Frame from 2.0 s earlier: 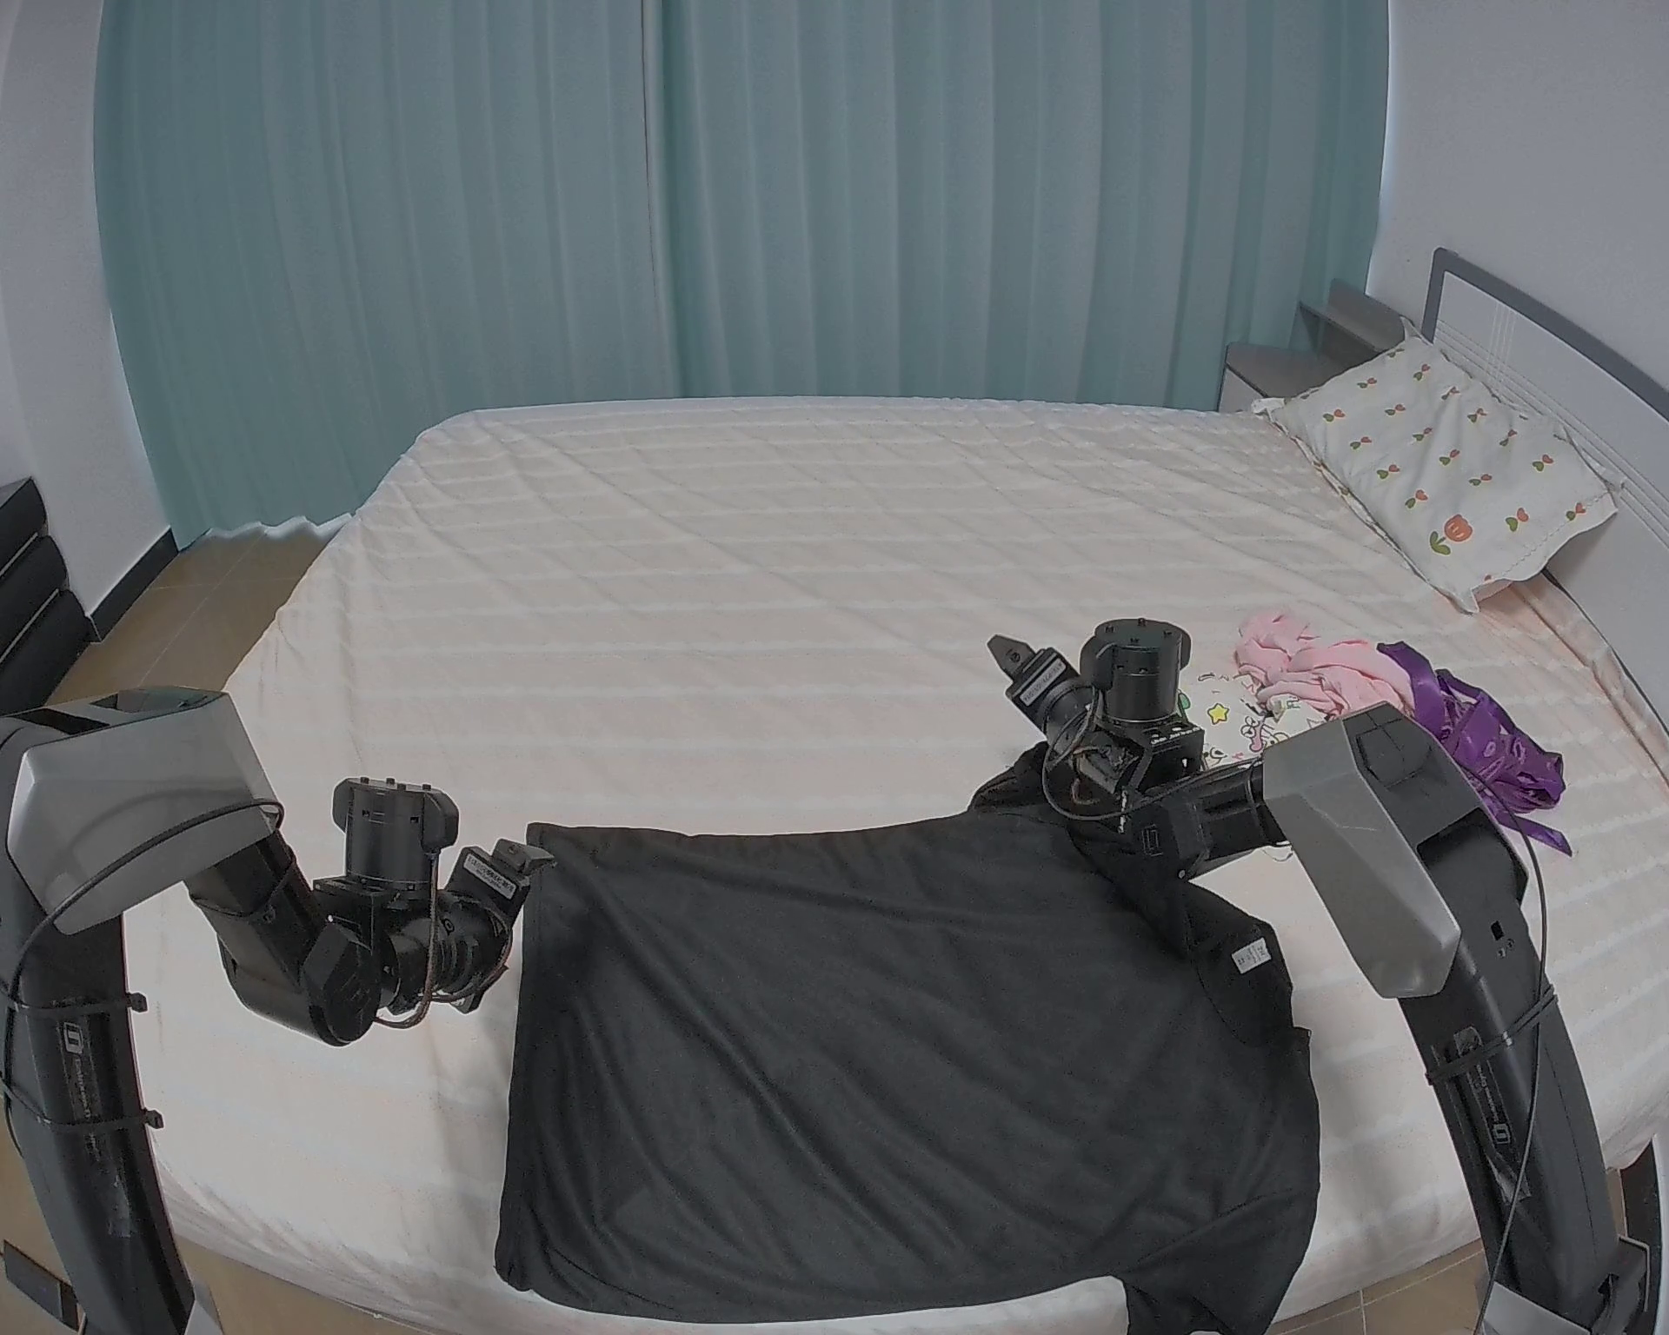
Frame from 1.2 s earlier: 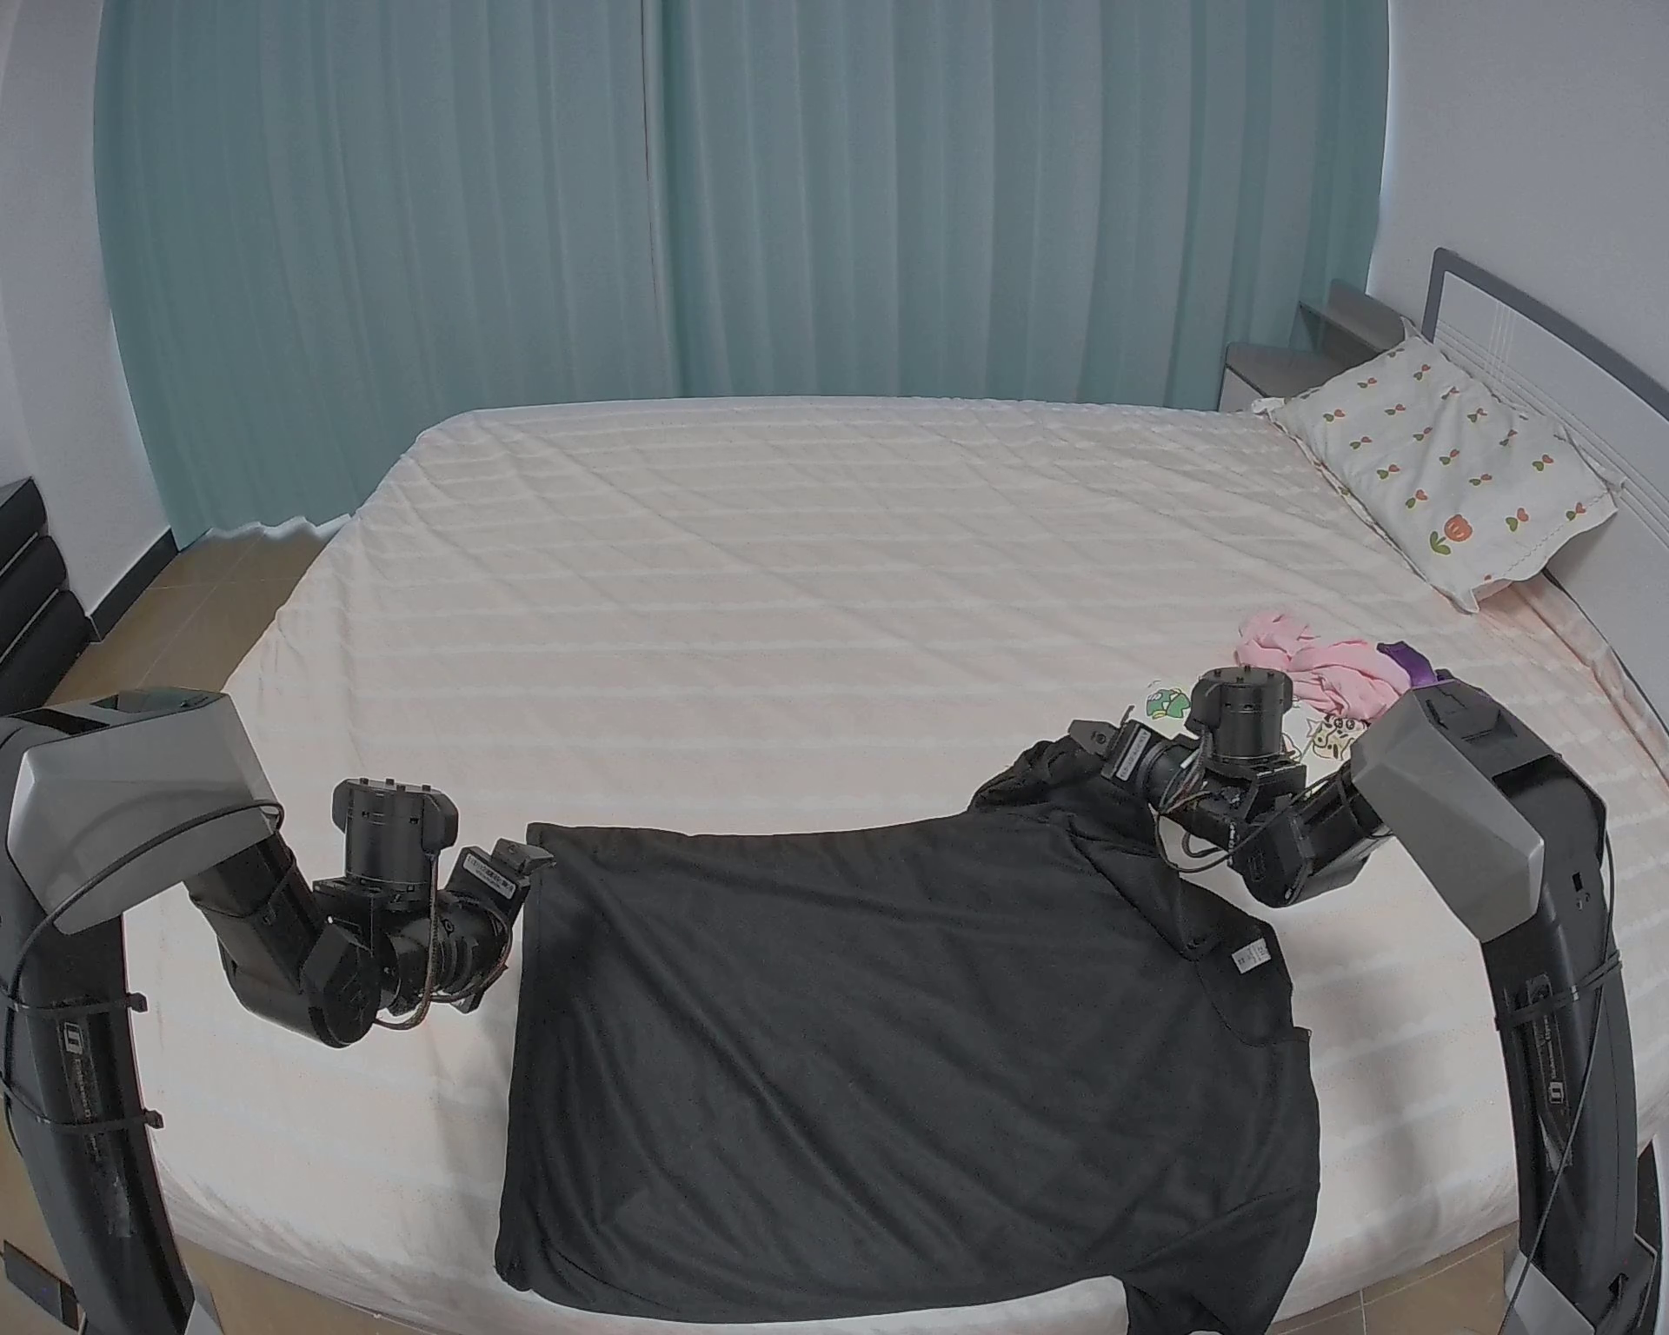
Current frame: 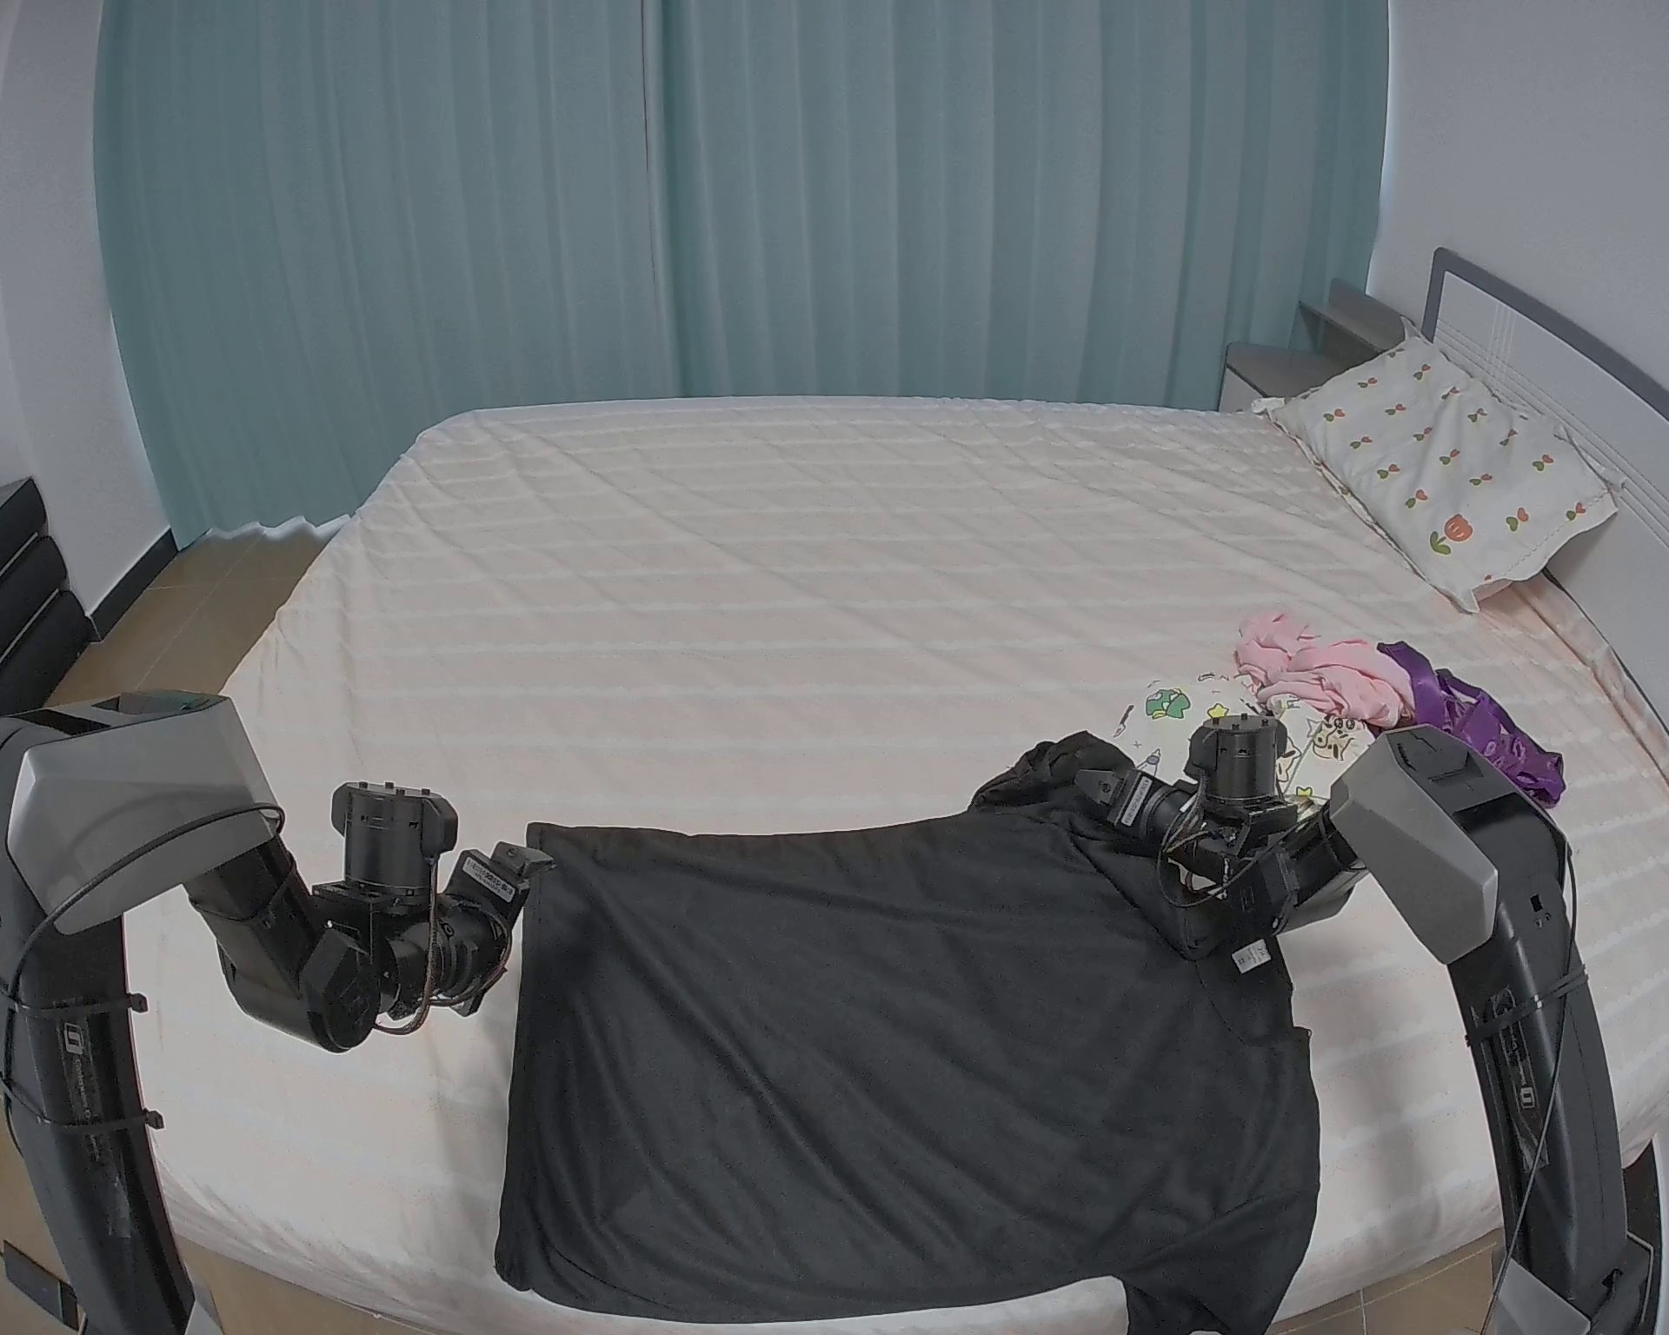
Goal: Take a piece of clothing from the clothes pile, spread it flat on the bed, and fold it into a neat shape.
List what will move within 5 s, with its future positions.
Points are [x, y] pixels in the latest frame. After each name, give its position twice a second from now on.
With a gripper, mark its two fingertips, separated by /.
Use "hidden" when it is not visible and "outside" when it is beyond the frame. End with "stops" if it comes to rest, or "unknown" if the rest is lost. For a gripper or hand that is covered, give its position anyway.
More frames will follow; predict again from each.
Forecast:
black T-shirt: [918, 1053] [921, 1047] [923, 1044] [923, 1046] [923, 1046] [924, 1045] [925, 1044] [925, 1031] [922, 1000] [919, 969] [917, 937]
robot's left gripper: [500, 965]/[546, 864] [501, 965]/[547, 864] [501, 965]/[547, 865] [502, 967]/[548, 866] [502, 966]/[548, 866] [503, 968]/[549, 867] [503, 968]/[550, 867] [504, 968]/[551, 867] [505, 958]/[549, 857] [522, 997]/[574, 897] [516, 1142]/[598, 1063]
robot's right gripper: [1084, 776]/[1156, 813] [1141, 731]/[1144, 733] [1137, 685]/[1149, 692] [1107, 663]/[1176, 706] [1156, 773]/[1228, 806] [1158, 777]/[1228, 808] [1191, 771]/[1195, 773] [1187, 767]/[1200, 773] [1188, 788]/[1258, 826] [1244, 881]/[1304, 945] [1247, 935]/[1296, 1008]

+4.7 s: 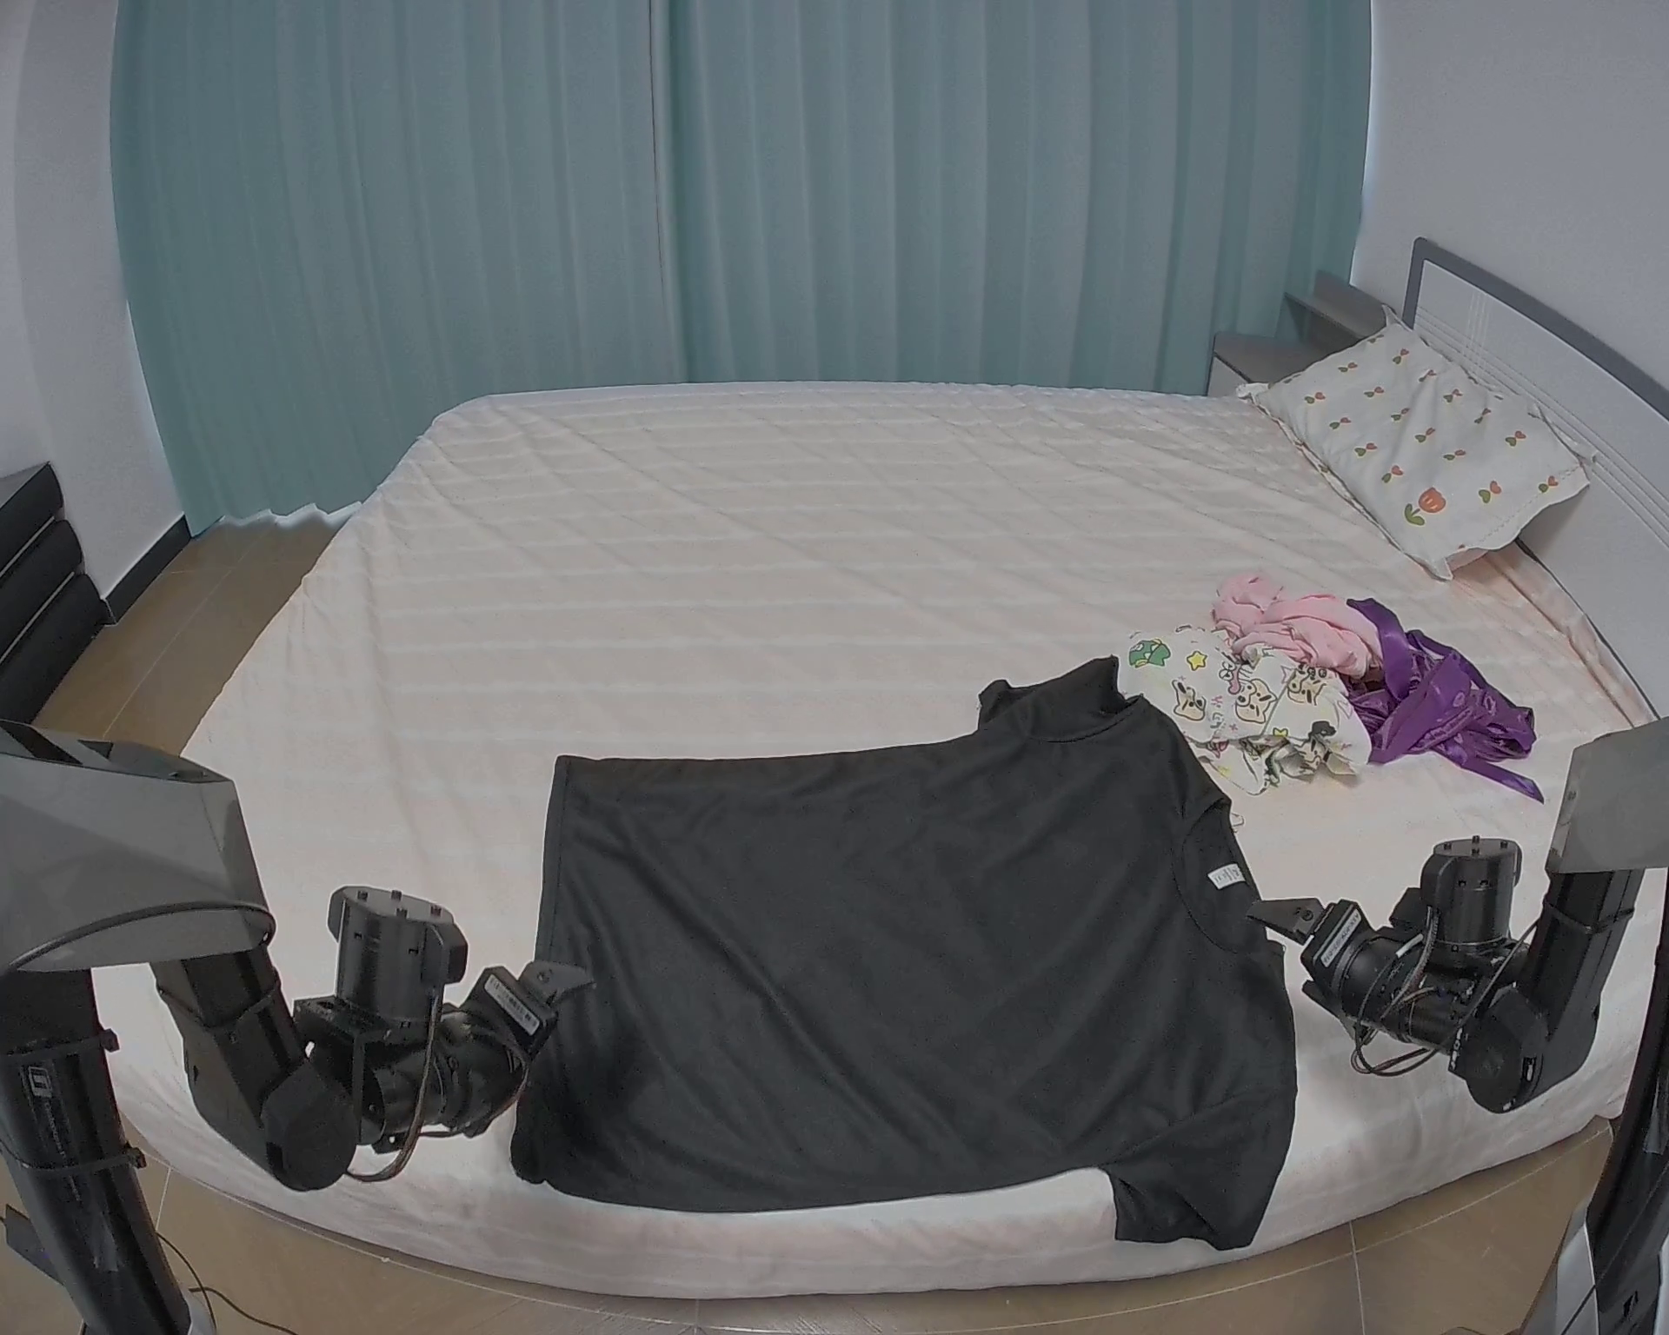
black T-shirt: [918, 957] [916, 924] [915, 897] [912, 897] [910, 896] [908, 890] [902, 880] stops
robot's left gripper: [521, 1072]/[584, 978] [512, 1152]/[603, 1085] [523, 1103]/[622, 1048] [550, 1094]/[566, 1085] [537, 1090]/[544, 1086] stops
robot's right gripper: [1255, 909]/[1306, 982] [1243, 963]/[1293, 1034] [1240, 972]/[1291, 1043] [1234, 988]/[1290, 1054] [1210, 1019]/[1283, 1054] [1219, 983]/[1231, 989] [1199, 914]/[1214, 917] [1218, 887]/[1286, 912] [1195, 1012]/[1264, 1039] [1155, 1057]/[1236, 1073] [1169, 1067]/[1211, 1073]

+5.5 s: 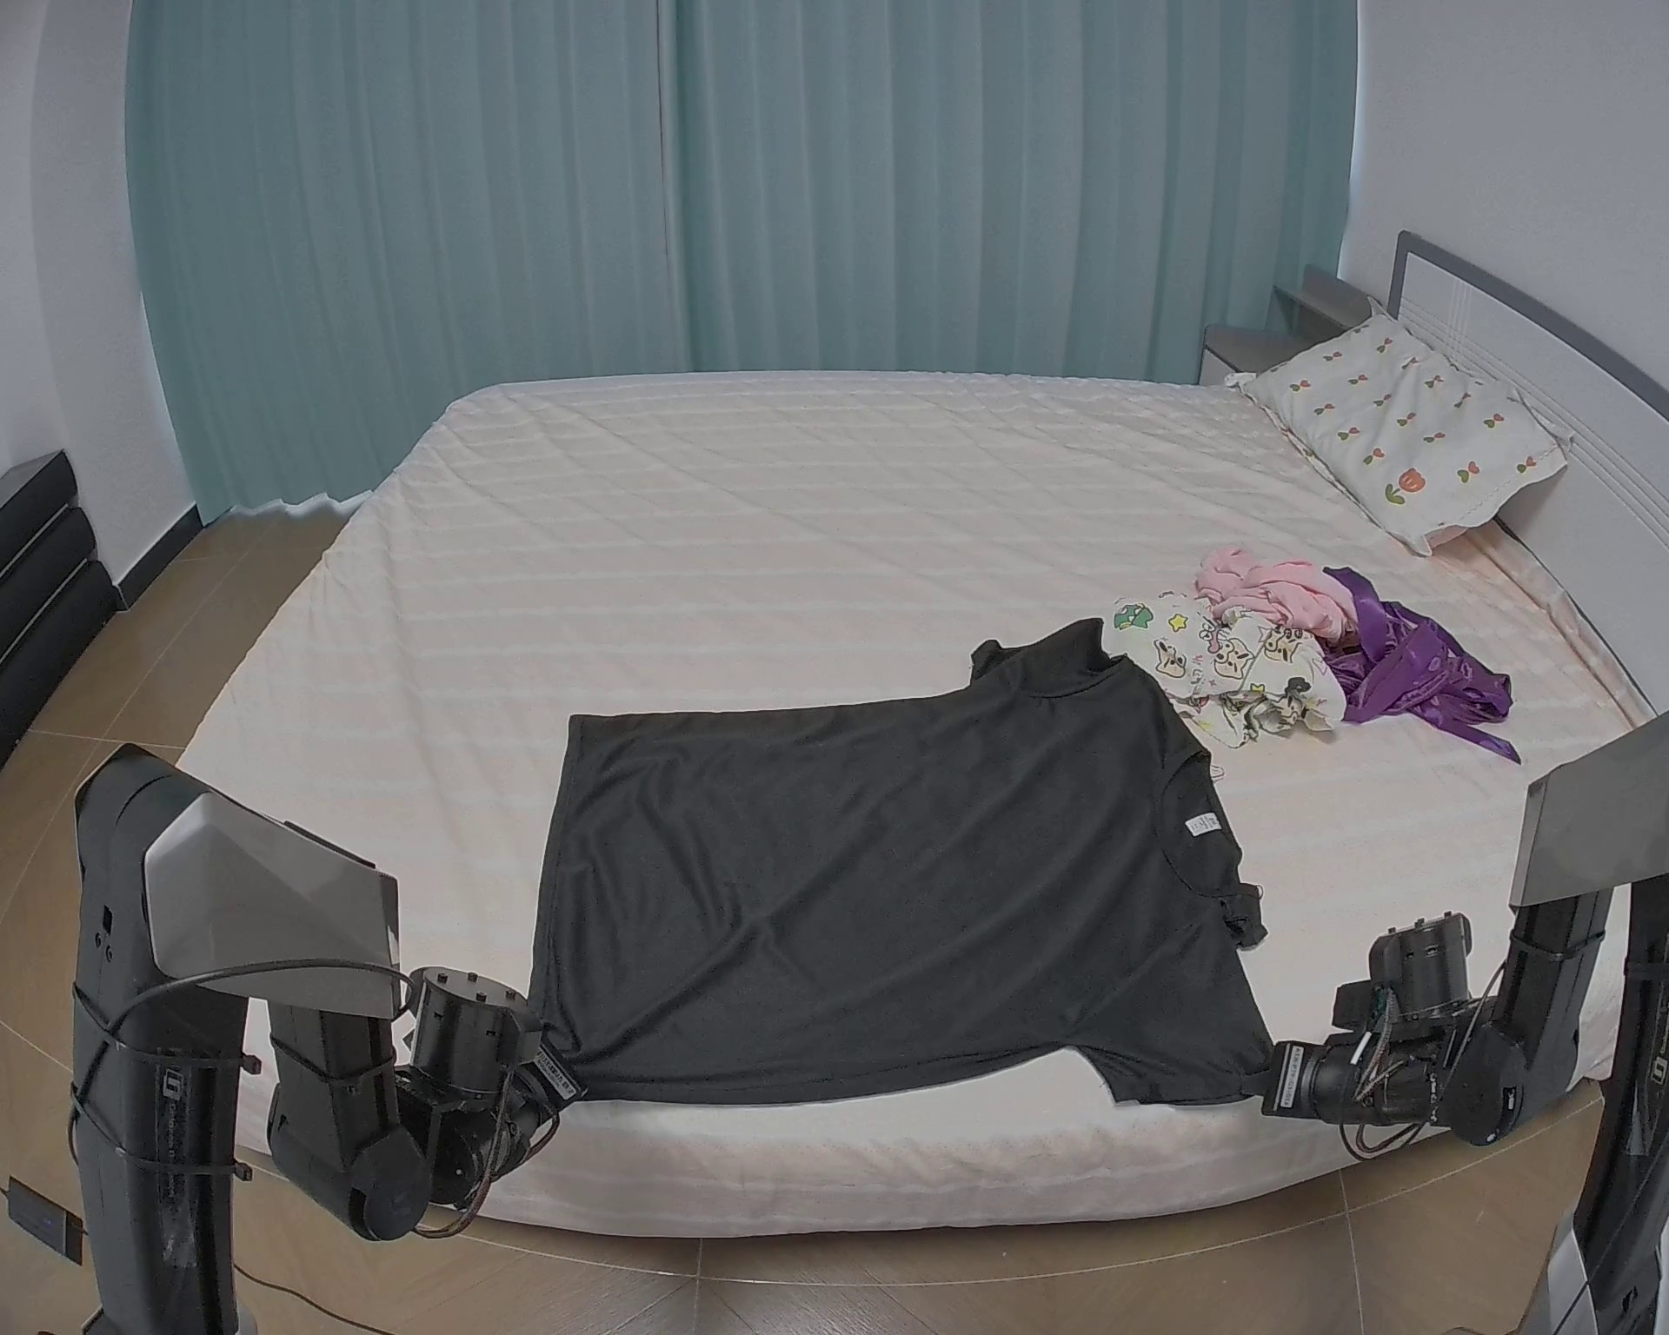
black T-shirt: [905, 884] [913, 902] [908, 917] [907, 927] [910, 907] [912, 890] [912, 878] [911, 868] stops
robot's left gripper: [537, 1074]/[544, 1070] [521, 1087]/[528, 1083] [512, 1120]/[520, 1116] [533, 1150]/[540, 1147] [530, 1071]/[537, 1068] [525, 1051]/[532, 1047] [530, 1006]/[537, 1002] [525, 967]/[531, 961] [552, 933]/[558, 928] [546, 940]/[551, 934] [546, 973]/[552, 967]
robot's right gripper: [1246, 1081]/[1251, 1082] [1293, 1138]/[1298, 1138] [1303, 1163]/[1308, 1163] [1313, 1147]/[1318, 1147] [1311, 1024]/[1316, 1024] [1287, 924]/[1292, 925] [1262, 886]/[1266, 887] [1246, 828]/[1251, 829] [1217, 785]/[1222, 786] stops

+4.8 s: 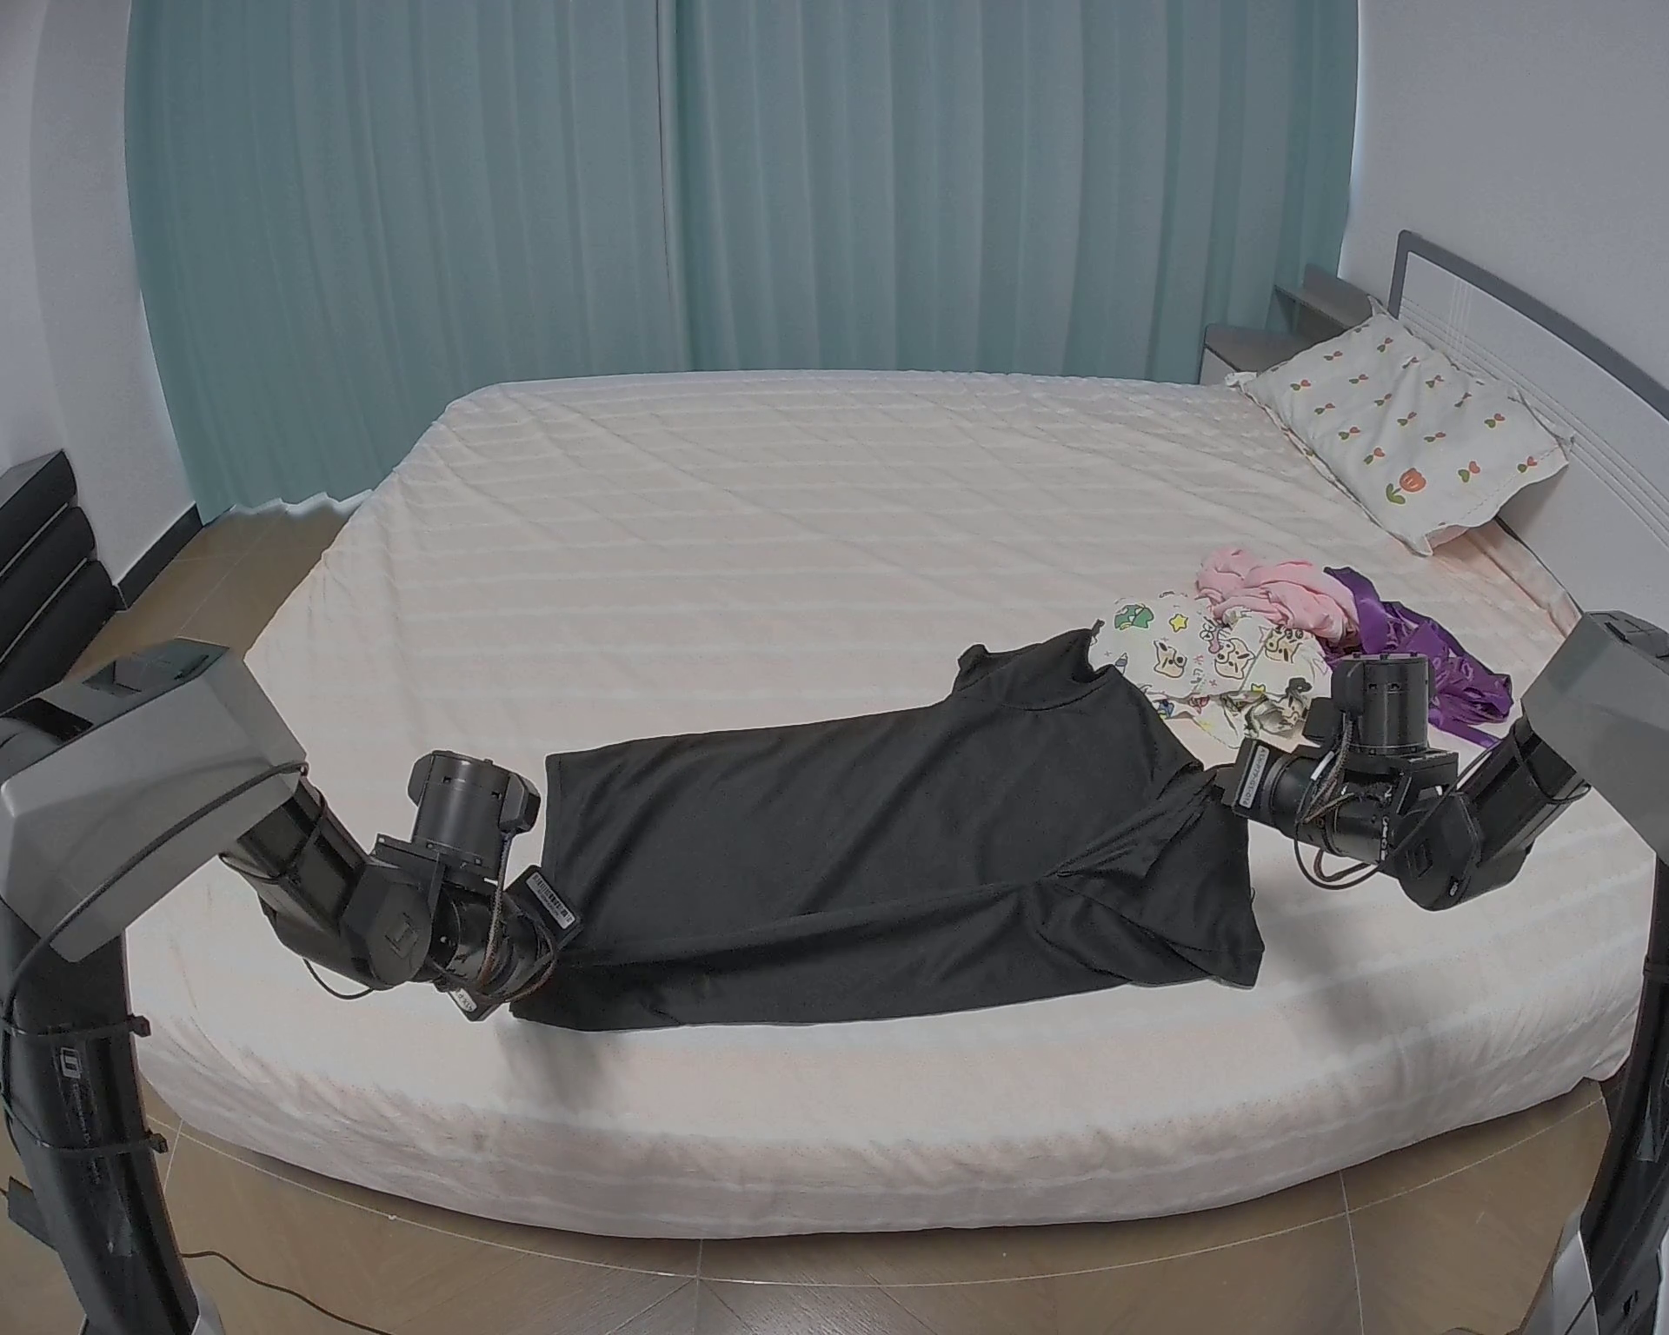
black T-shirt: [910, 855] [907, 855] [907, 852] [905, 850] [905, 850] [905, 850] [905, 850] [905, 850] [907, 881] [910, 920] [910, 920]
robot's left gripper: [546, 951]/[552, 945] [535, 974]/[542, 968] [538, 937]/[544, 931] [557, 920]/[563, 915] [515, 951]/[587, 867] [482, 983]/[553, 896] [484, 992]/[556, 899] [507, 974]/[567, 874] [514, 988]/[573, 886] [510, 1010]/[584, 921] [515, 1022]/[588, 948]
robot's right gripper: [1222, 777]/[1227, 778] [1228, 774]/[1233, 776] [1224, 763]/[1228, 765] [1206, 760]/[1210, 762] [1205, 789]/[1210, 791] [1218, 863]/[1234, 870] [1184, 892]/[1275, 920] [1161, 867]/[1231, 927] [1175, 881]/[1246, 933] [1179, 892]/[1253, 938] [1177, 905]/[1252, 946]

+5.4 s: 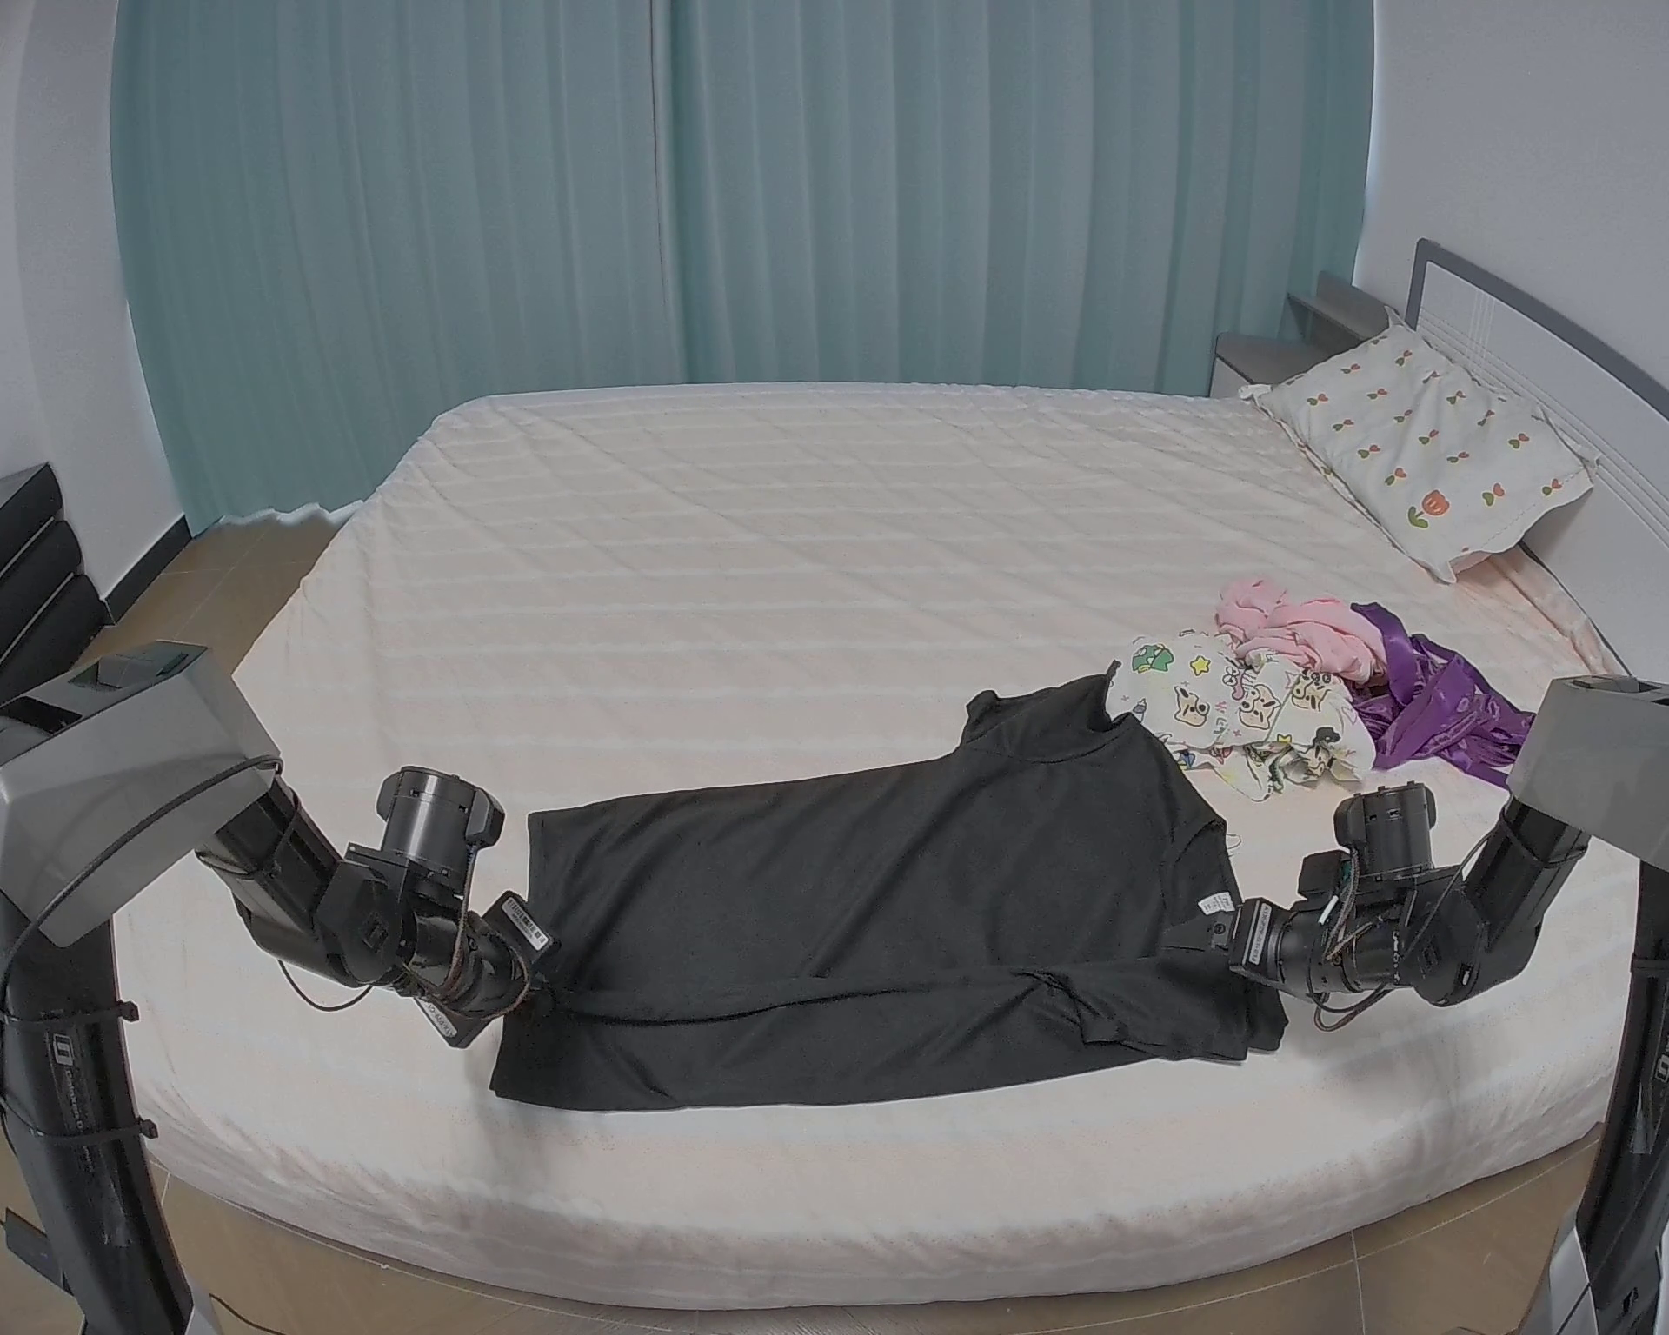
robot's left gripper: [534, 987]/[538, 982] [522, 980]/[526, 975] [522, 981]/[526, 976] [516, 981]/[520, 977] [513, 981]/[517, 976] [501, 997]/[535, 961] [483, 1037]/[562, 961] [475, 1041]/[567, 1013] [502, 1085]/[558, 1072] [509, 1130]/[515, 1129] [458, 1108]/[556, 1087]
robot's right gripper: [1168, 936]/[1245, 969] [1190, 922]/[1262, 958] [1186, 932]/[1240, 959] [1231, 936]/[1234, 938] [1240, 895]/[1243, 898] [1215, 892]/[1254, 923] [1213, 863]/[1267, 919] stops

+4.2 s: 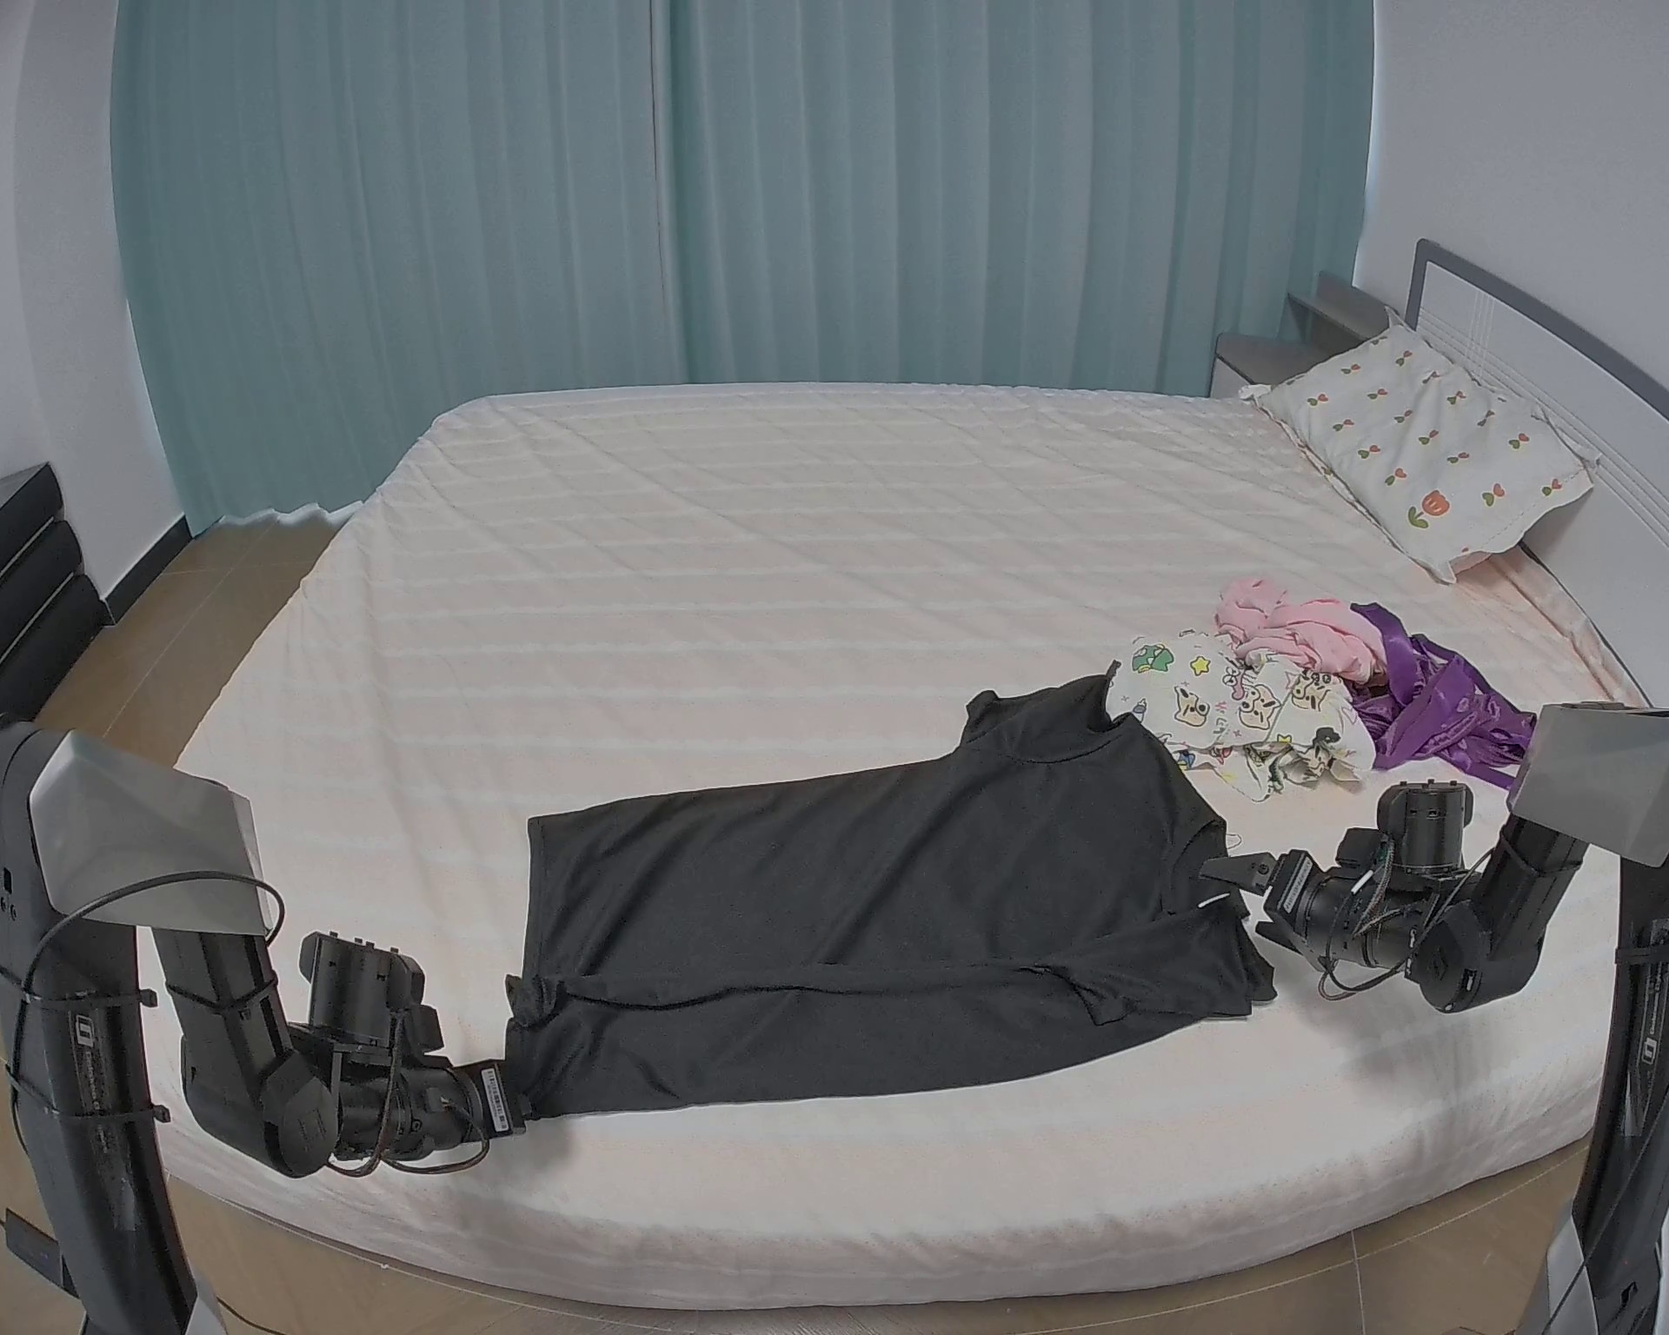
robot's left gripper: [520, 1104]/[526, 1103] [503, 1120]/[518, 1117] [465, 1081]/[557, 1039] [536, 1023]/[617, 948] [531, 1010]/[613, 938] [511, 989]/[588, 917] [529, 996]/[593, 909] [535, 978]/[586, 878] stops
robot's right gripper: [1208, 868]/[1261, 924] [1208, 867]/[1261, 923] [1208, 867]/[1261, 923] [1208, 867]/[1261, 923] [1208, 865]/[1261, 922] [1186, 863]/[1242, 919] [1136, 927]/[1212, 977] [1123, 967]/[1200, 1030] [1129, 953]/[1204, 1015] [1183, 1001]/[1188, 1004] [1190, 946]/[1194, 949]

